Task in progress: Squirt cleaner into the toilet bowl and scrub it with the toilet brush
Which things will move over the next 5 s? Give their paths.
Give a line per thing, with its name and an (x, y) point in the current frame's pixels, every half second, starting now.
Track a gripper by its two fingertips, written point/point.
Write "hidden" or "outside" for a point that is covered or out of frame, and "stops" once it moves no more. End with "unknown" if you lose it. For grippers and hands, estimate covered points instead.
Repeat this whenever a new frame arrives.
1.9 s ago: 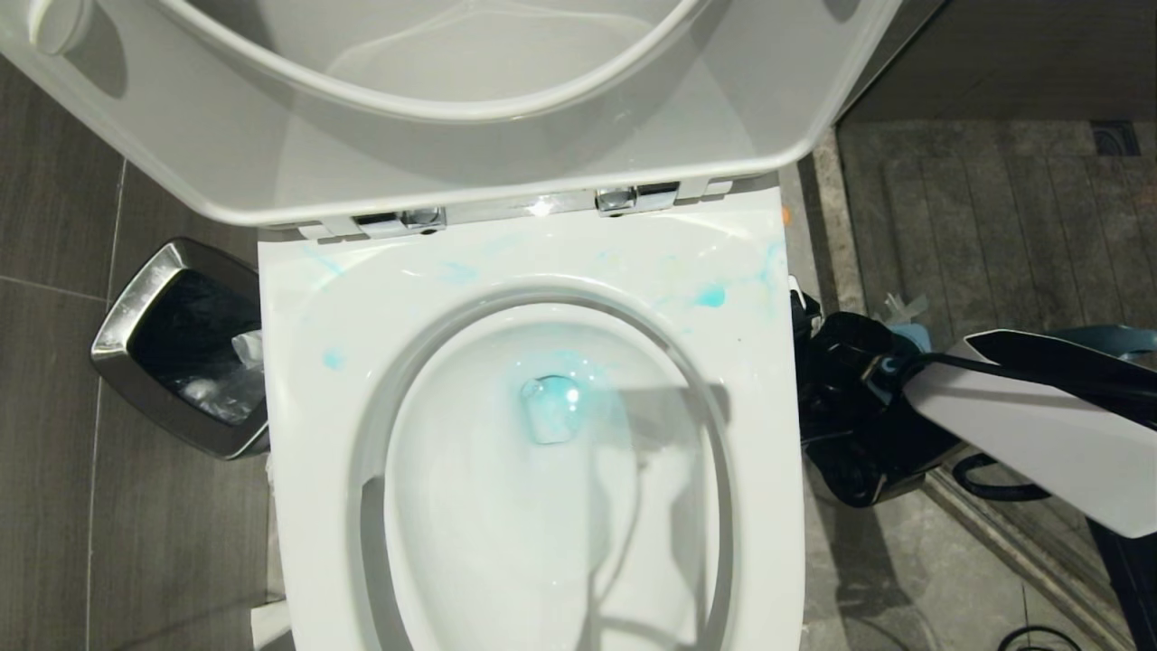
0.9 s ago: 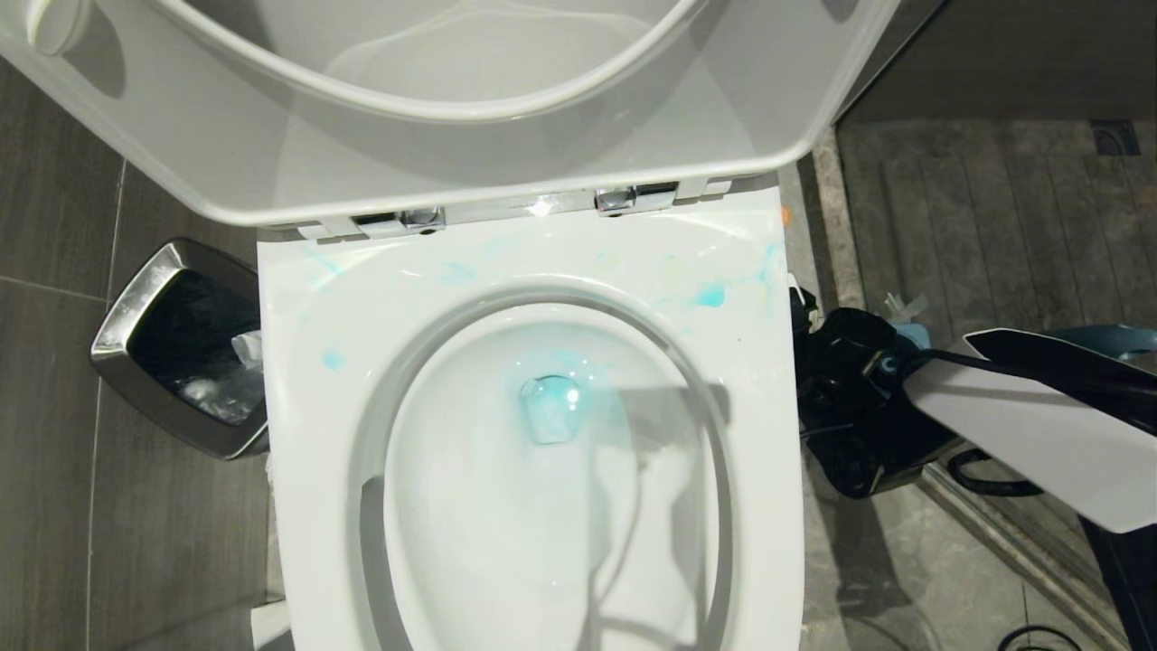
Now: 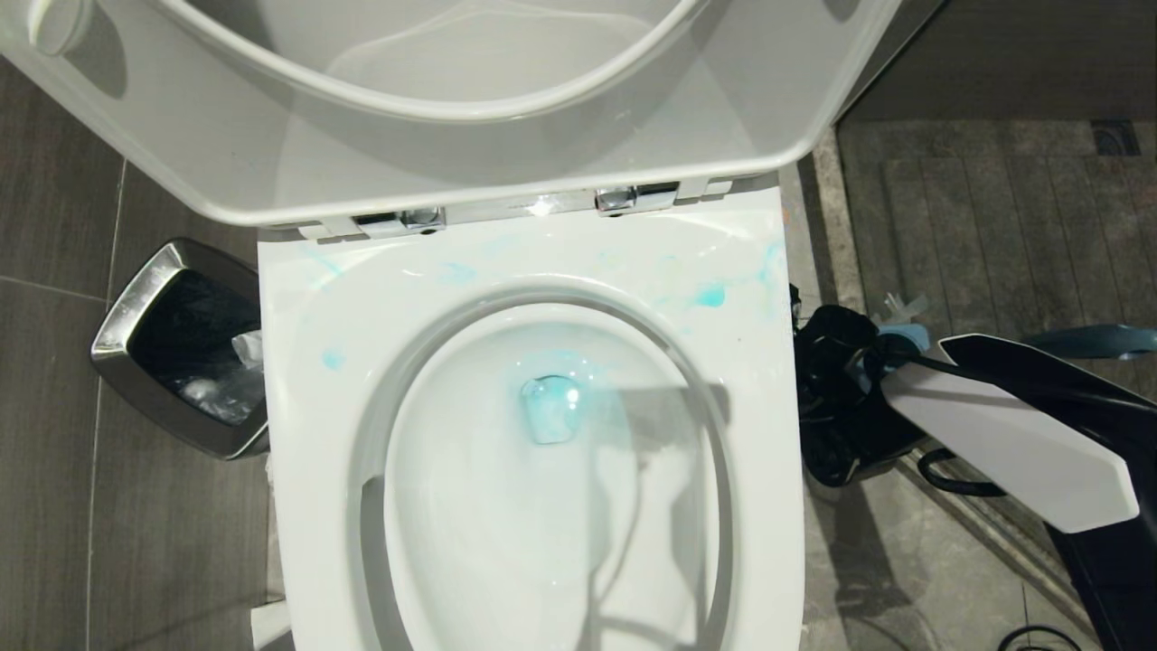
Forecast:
robot's right gripper: (692, 297)/(760, 270) (682, 301)/(750, 274) (703, 291)/(773, 266) (716, 294)/(786, 268) (706, 342)/(776, 312) (771, 365)/(810, 345) (880, 324)/(882, 324) (1006, 438)/(1008, 437) (1087, 509)/(1089, 508) (1050, 506)/(1067, 496) (1020, 493)/(1095, 453)

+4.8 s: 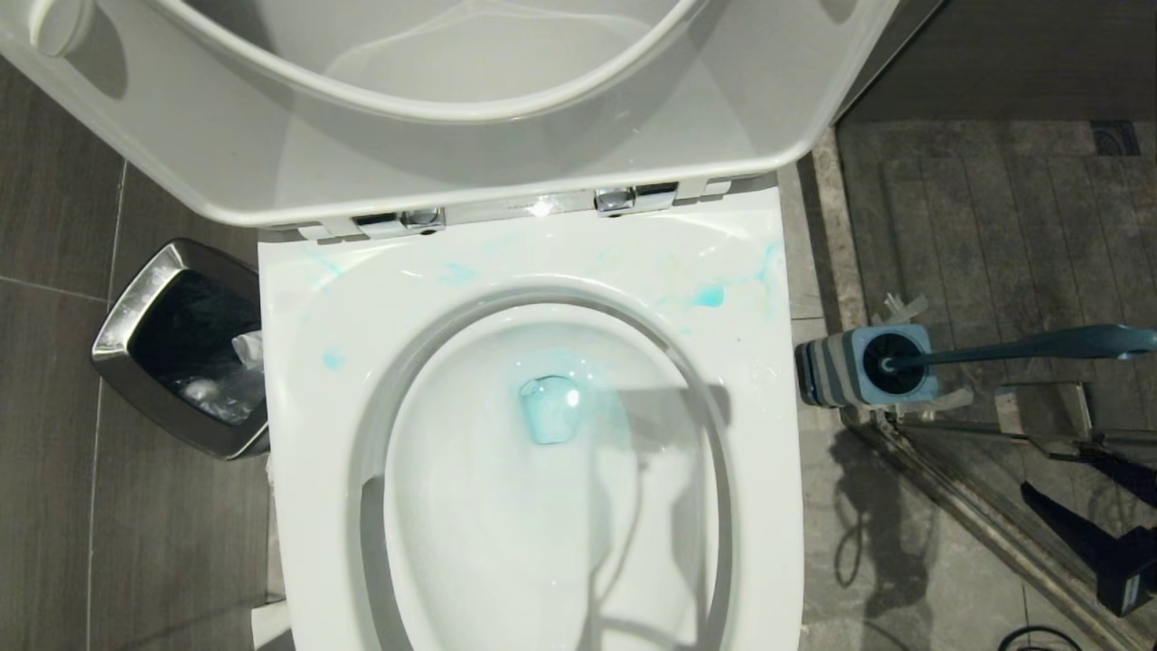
blue toilet brush with black bristles: (1012, 353) (1012, 353) (1012, 353) (1012, 352) (1012, 350) (1012, 348) (1011, 344) (1005, 335) (1011, 335) (1024, 338) (1046, 336)
robot's right gripper: (1027, 495)/(1084, 463) (1022, 497)/(1116, 451) (963, 439)/(1086, 416) (956, 367)/(1091, 376) (921, 362)/(1048, 365) (934, 338)/(1064, 342) (948, 315)/(1053, 315) (985, 321)/(1006, 320) (995, 328)/(1017, 326) (1048, 320)/(1074, 318) (1150, 287)/outside

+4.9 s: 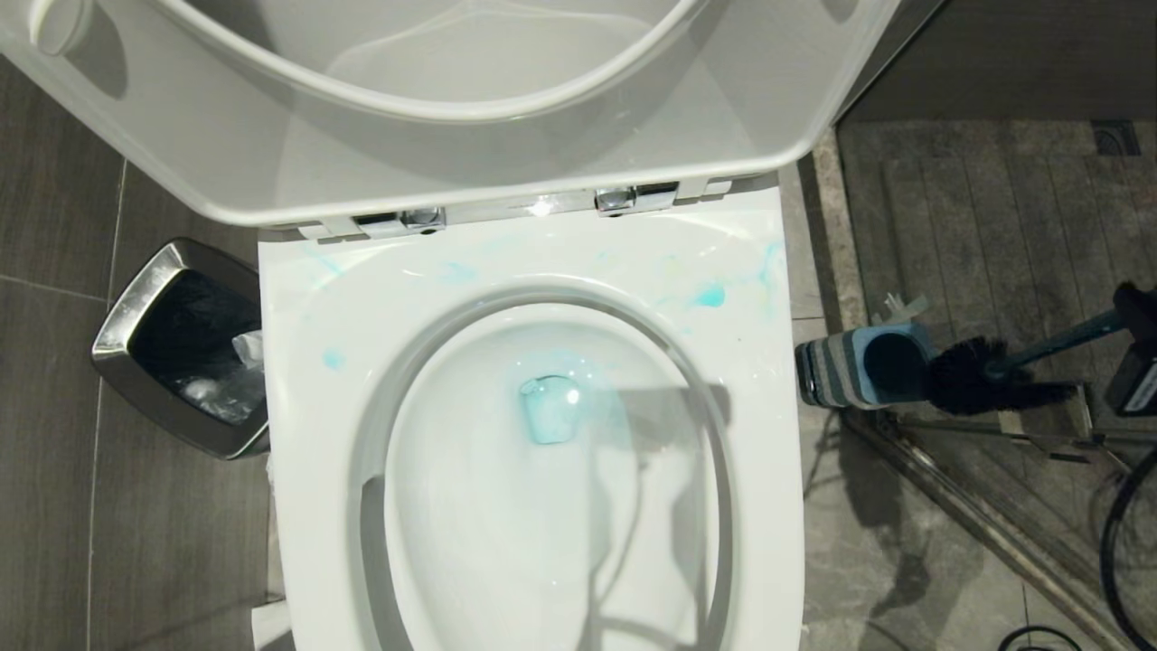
blue toilet brush with black bristles: (1048, 344) (1029, 287) (1009, 230) (990, 178) (972, 150) (963, 142) (962, 142) (962, 143) (892, 168) (784, 206) (635, 255)
cleaner bottle with orange cap: hidden hidden hidden hidden hidden (730, 293) (721, 312) (706, 340) (697, 363) (690, 382) (685, 394)
robot's right gripper: (1136, 293)/outside outside outside (1132, 4)/outside outside outside outside outside outside (828, 28)/(853, 25) (619, 173)/(640, 169)

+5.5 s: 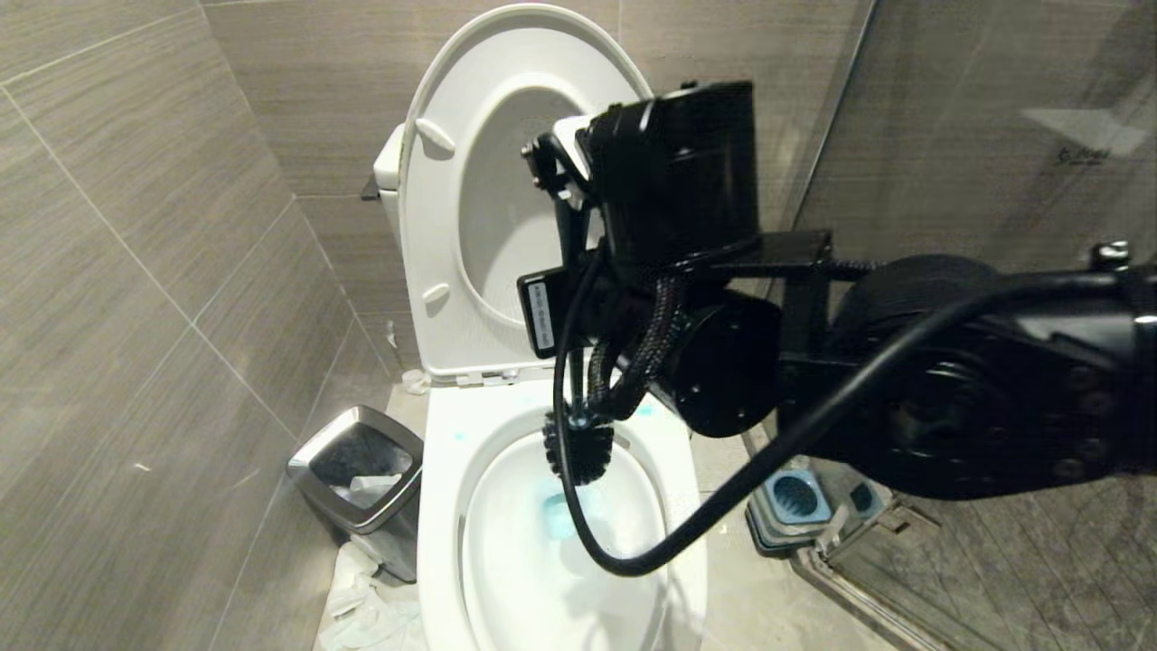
blue toilet brush with black bristles: (575, 335) (567, 406) (555, 431) (548, 436) (548, 439) (549, 452) (549, 455) (546, 445) (545, 439) (552, 466) (553, 484)
cleaner bottle with orange cap: hidden hidden (682, 414) (680, 419) (676, 427) (678, 428) (680, 429) hidden hidden (678, 450) (678, 449)
robot's right gripper: (562, 271)/(579, 267) (552, 349)/(566, 346) (540, 369)/(552, 367) (539, 412)/(549, 409) (537, 393)/(548, 390) (532, 393)/(542, 390) (547, 424)/(557, 421) (542, 406)/(552, 403) (536, 390)/(547, 388) (548, 420)/(558, 417) (545, 442)/(555, 440)

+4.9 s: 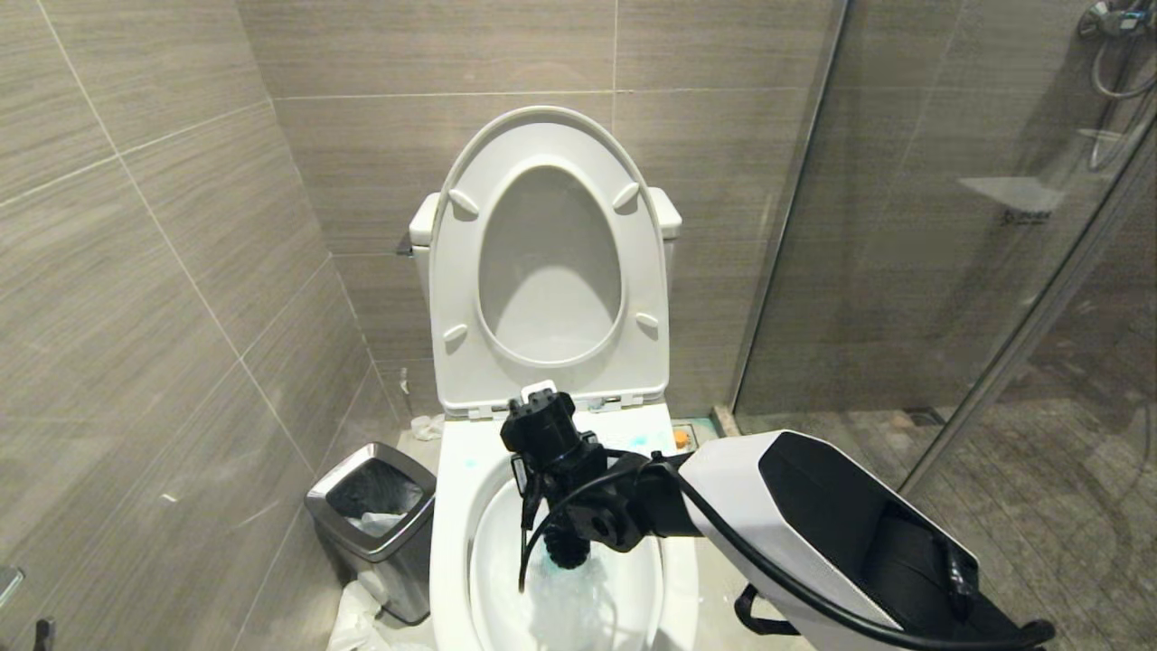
blue toilet brush with black bristles: (553, 486) (553, 471) (552, 456) (551, 440) (544, 427) (541, 426) (534, 420) (512, 430) (492, 458) (495, 504) (537, 535)
cleaner bottle with orange cap: (678, 450) (679, 443) (679, 435) (680, 429) (680, 425) stops
robot's right gripper: (547, 441)/(557, 438) (536, 424)/(546, 422) (537, 409)/(548, 407) (546, 396)/(557, 394) (538, 393)/(548, 390) (532, 393)/(542, 390) (527, 381)/(537, 378) (496, 392)/(507, 389) (467, 413)/(478, 409) (469, 470)/(482, 465) (520, 494)/(533, 488)

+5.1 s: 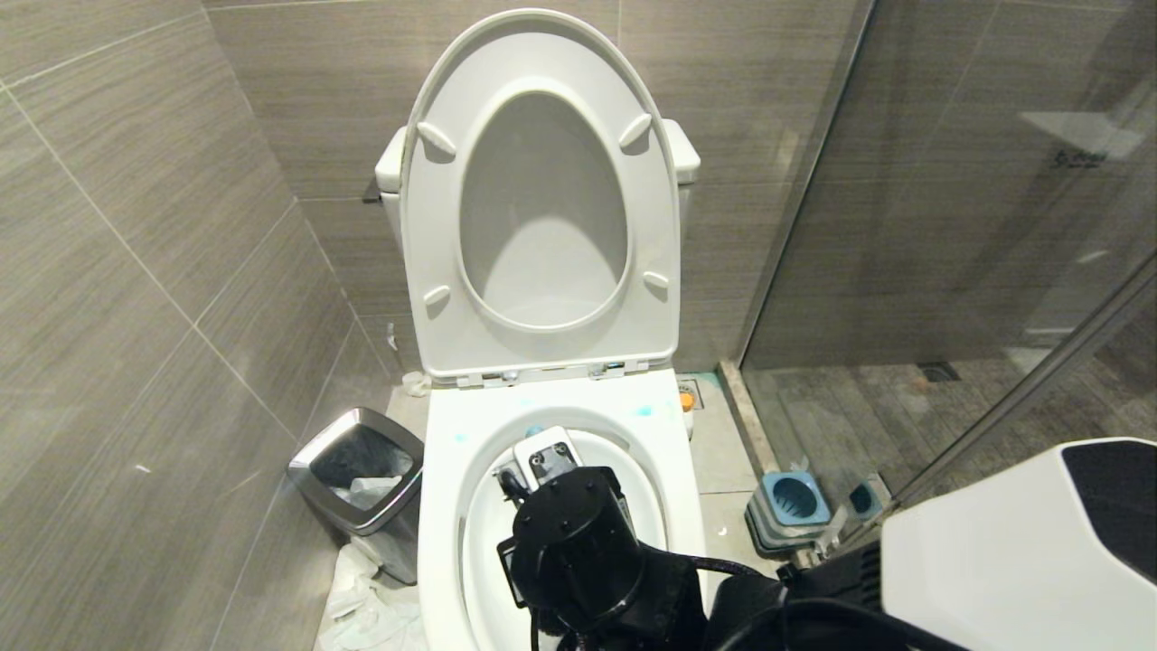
blue toilet brush with black bristles: (551, 542) (601, 527) (637, 481) (612, 428) (566, 409) (526, 436) (508, 492) (537, 530) (598, 503) (642, 469) (625, 432)
robot's right gripper: (535, 497)/(549, 492) (594, 482)/(608, 477) (634, 433)/(647, 430) (608, 385)/(620, 384) (563, 359)/(574, 357) (506, 384)/(518, 382) (488, 441)/(500, 438) (524, 495)/(538, 491) (603, 491)/(617, 489) (647, 417)/(660, 417) (604, 374)/(616, 373)

